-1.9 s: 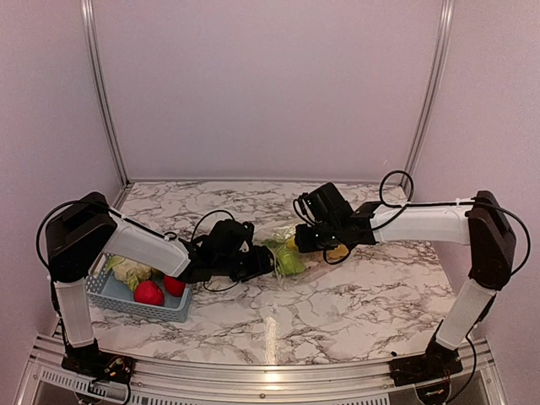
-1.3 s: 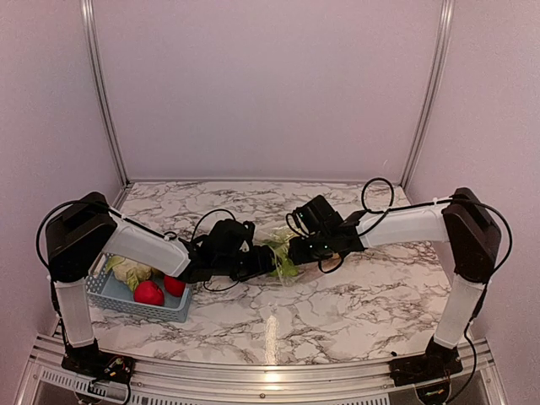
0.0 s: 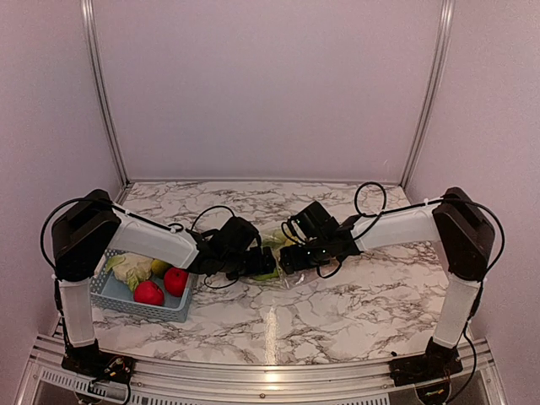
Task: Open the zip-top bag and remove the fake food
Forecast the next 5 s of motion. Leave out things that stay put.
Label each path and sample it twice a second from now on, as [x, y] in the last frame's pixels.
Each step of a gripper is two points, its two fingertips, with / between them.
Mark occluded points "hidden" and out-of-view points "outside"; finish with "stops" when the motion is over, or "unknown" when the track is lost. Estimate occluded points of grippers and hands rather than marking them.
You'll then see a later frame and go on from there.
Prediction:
green pear: [264, 266] [260, 264] [251, 258] [224, 251] [176, 251] hidden hidden [118, 283] [118, 283] [116, 285] [110, 285]
robot's left gripper: [249, 269]/[275, 264] [245, 268]/[267, 265] [236, 259]/[258, 255] [209, 253]/[232, 248] [160, 252]/[181, 239] [111, 270]/[123, 248] [95, 282]/[107, 259] [90, 283]/[108, 251] [106, 259]/[130, 231] [120, 278]/[144, 252] [109, 276]/[132, 251]
robot's right gripper: [280, 266]/[304, 260] [280, 266]/[304, 261] [281, 262]/[305, 257] [280, 251]/[306, 247] [279, 248]/[305, 243] [277, 247]/[301, 242] [276, 247]/[301, 242] [277, 249]/[302, 244] stops

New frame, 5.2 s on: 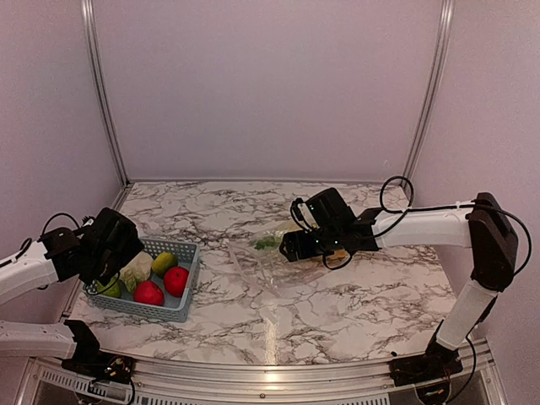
robot's left gripper: [110, 266]/[135, 241] [148, 242]/[174, 222] [172, 238]/[197, 220] [179, 237]/[202, 218] [185, 239]/[207, 221] [216, 245]/[229, 235] [238, 252]/[245, 246] [250, 260]/[255, 255] [261, 270]/[267, 266] [258, 273]/[265, 268] [257, 273]/[266, 268]
robot's right gripper: [280, 250]/[305, 245] [277, 245]/[299, 240] [254, 255]/[268, 249] [249, 261]/[265, 254] [253, 266]/[264, 260] [257, 253]/[257, 253] [253, 243]/[253, 243] [252, 249]/[252, 249] [252, 252]/[261, 250] [266, 225]/[288, 221] [291, 217]/[306, 215]

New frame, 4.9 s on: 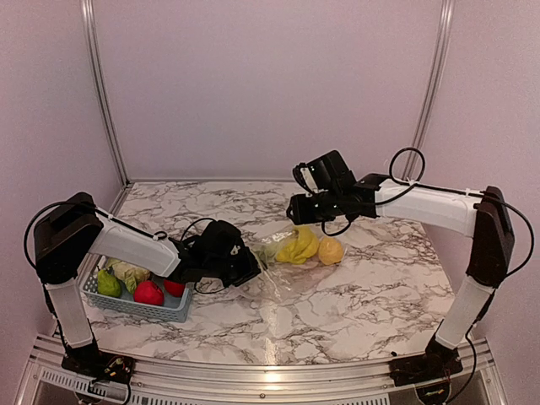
yellow lemon: [291, 251] [290, 251] [285, 254] [286, 256] [286, 256] [285, 257] [281, 260] [275, 262] [270, 262] stops
yellow bananas: [303, 245] [303, 246] [304, 249] [305, 255] [305, 256] [305, 257] stops
robot's left gripper: [257, 273]/[266, 268] [258, 274]/[267, 269] [257, 275]/[268, 269] [260, 271]/[273, 264] [260, 272]/[273, 264] [259, 272]/[274, 264] [256, 275]/[276, 264] [253, 278]/[276, 267] [247, 277]/[273, 267] stops
robot's right gripper: [288, 214]/[302, 212] [294, 223]/[314, 221] [299, 231]/[307, 230] [298, 232]/[308, 230] [296, 225]/[301, 224] [294, 245]/[296, 245] [289, 250]/[300, 247] [282, 255]/[300, 248] [285, 256]/[296, 252] [281, 237]/[291, 234] [274, 256]/[286, 251]

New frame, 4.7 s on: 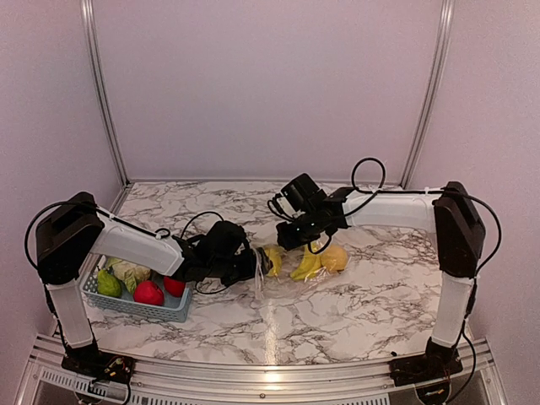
yellow lemon: [269, 261] [263, 264] [257, 266] [252, 264] [244, 259] [214, 263] [184, 267] [157, 271] [155, 272] stops
robot's left gripper: [246, 274]/[272, 265] [247, 270]/[274, 262] [244, 272]/[269, 266] [243, 270]/[265, 265] [236, 261]/[258, 256] [211, 263]/[233, 257] [165, 268]/[186, 257] [146, 276]/[167, 262] [133, 264]/[160, 242] [161, 242]/[190, 229] [222, 258]/[233, 256]
robot's right gripper: [278, 244]/[286, 241] [271, 258]/[286, 252] [272, 258]/[288, 251] [277, 256]/[294, 250] [281, 253]/[299, 248] [284, 250]/[302, 245] [286, 247]/[303, 243] [286, 242]/[304, 238] [287, 233]/[307, 228] [306, 231]/[325, 227] [318, 233]/[337, 230]

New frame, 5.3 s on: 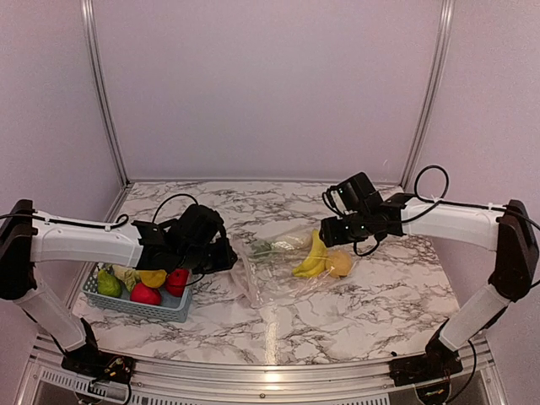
yellow bananas: [312, 256] [312, 256] [312, 256] [310, 256] [311, 256] [310, 255] [309, 255] [306, 254] [305, 253] [305, 253] [300, 252]
round orange fruit: [338, 263] [338, 263] [338, 263] [337, 263] [338, 263] [337, 263] [334, 263] [331, 262] [329, 262] [328, 263] [318, 268]
robot's left gripper: [229, 260]/[236, 258] [242, 267]/[245, 267] [255, 270]/[258, 269] [258, 276]/[263, 275] stops
robot's right gripper: [320, 236]/[339, 233] [326, 241]/[341, 239] [328, 248]/[340, 246] [324, 251]/[339, 247] [325, 238]/[346, 234] [349, 250]/[363, 249] [349, 259]/[359, 259] [346, 264]/[361, 263] [348, 240]/[355, 240] [338, 250]/[343, 249] [328, 257]/[339, 256]

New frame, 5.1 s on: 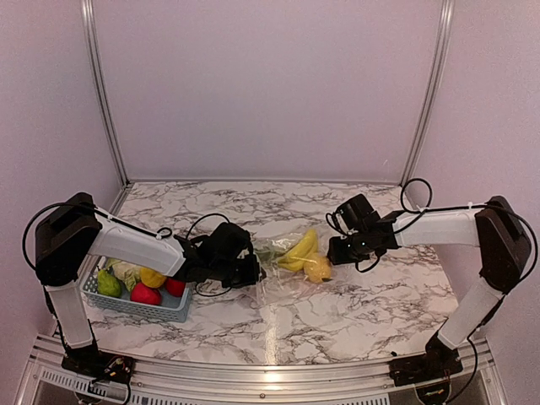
round orange fruit: [317, 268] [315, 269] [316, 269] [304, 270] [301, 271] [300, 271] [299, 272] [293, 273] [287, 276] [279, 278] [274, 280]
robot's left gripper: [258, 278]/[265, 276] [257, 278]/[265, 276] [259, 275]/[267, 273] [260, 278]/[271, 275] [262, 280]/[274, 277] [263, 280]/[275, 277] [263, 280]/[275, 277] [261, 280]/[278, 277] [260, 279]/[283, 275] [265, 277]/[292, 273] [264, 281]/[288, 279]
robot's right gripper: [327, 257]/[339, 256] [332, 256]/[346, 253] [329, 254]/[336, 253] [319, 265]/[336, 263] [315, 271]/[338, 267] [323, 256]/[340, 253] [312, 262]/[324, 260] [305, 266]/[324, 264] [298, 274]/[321, 269] stops

